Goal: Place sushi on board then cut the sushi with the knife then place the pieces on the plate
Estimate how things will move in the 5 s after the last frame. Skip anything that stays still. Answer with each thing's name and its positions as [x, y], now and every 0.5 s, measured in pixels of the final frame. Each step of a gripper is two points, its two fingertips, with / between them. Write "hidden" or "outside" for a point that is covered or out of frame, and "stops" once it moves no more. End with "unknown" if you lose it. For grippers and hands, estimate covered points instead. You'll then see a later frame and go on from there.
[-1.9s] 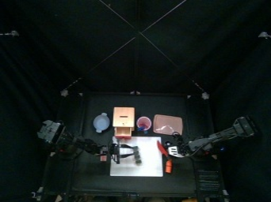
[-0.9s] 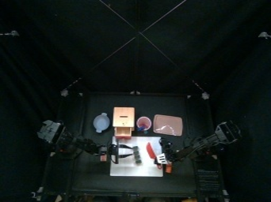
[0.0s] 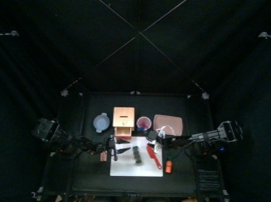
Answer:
short sushi roll piece: [135, 149] [135, 149] [135, 149] [135, 149] [135, 149] [135, 149] hidden hidden hidden hidden [159, 121]
left gripper: [130, 143]/[131, 148] [130, 141]/[130, 147] [123, 137]/[124, 142] [120, 136]/[122, 141] stops
right gripper: [147, 145]/[148, 139] [144, 148]/[144, 142] [137, 150]/[137, 143] [135, 152]/[136, 145] [135, 151]/[135, 146] [135, 151]/[136, 146] [140, 149]/[140, 144] [147, 145]/[147, 140] [153, 136]/[154, 132] [158, 126]/[159, 122] [157, 125]/[160, 118]

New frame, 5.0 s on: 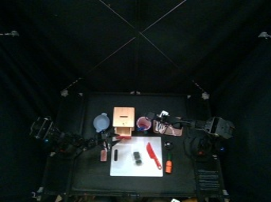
long sushi roll piece: [137, 156] [137, 156] [137, 156] [137, 156] [137, 156] [137, 156] [137, 155] [137, 155] hidden [165, 128] [166, 127]
right gripper: [157, 125]/[160, 118] [153, 139]/[155, 132] [145, 150]/[145, 143] [138, 157]/[137, 149] [137, 159]/[136, 151] [135, 159]/[135, 152] [137, 158]/[136, 152] [140, 154]/[140, 148] [150, 144]/[151, 138] [163, 130]/[166, 125] [164, 129]/[167, 125]

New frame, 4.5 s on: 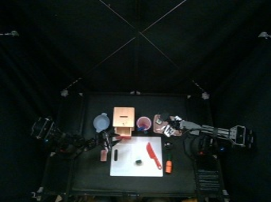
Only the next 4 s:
short sushi roll piece: [138, 162] [138, 162] [138, 162] [138, 162] [138, 162] [138, 162] hidden hidden [170, 130]
right gripper: [163, 130]/[166, 125] [164, 129]/[167, 125] [165, 129]/[169, 124] [164, 128]/[168, 122] [159, 142]/[160, 135] [145, 164]/[144, 156] [139, 165]/[138, 159] [146, 159]/[145, 155] [162, 140]/[163, 136]

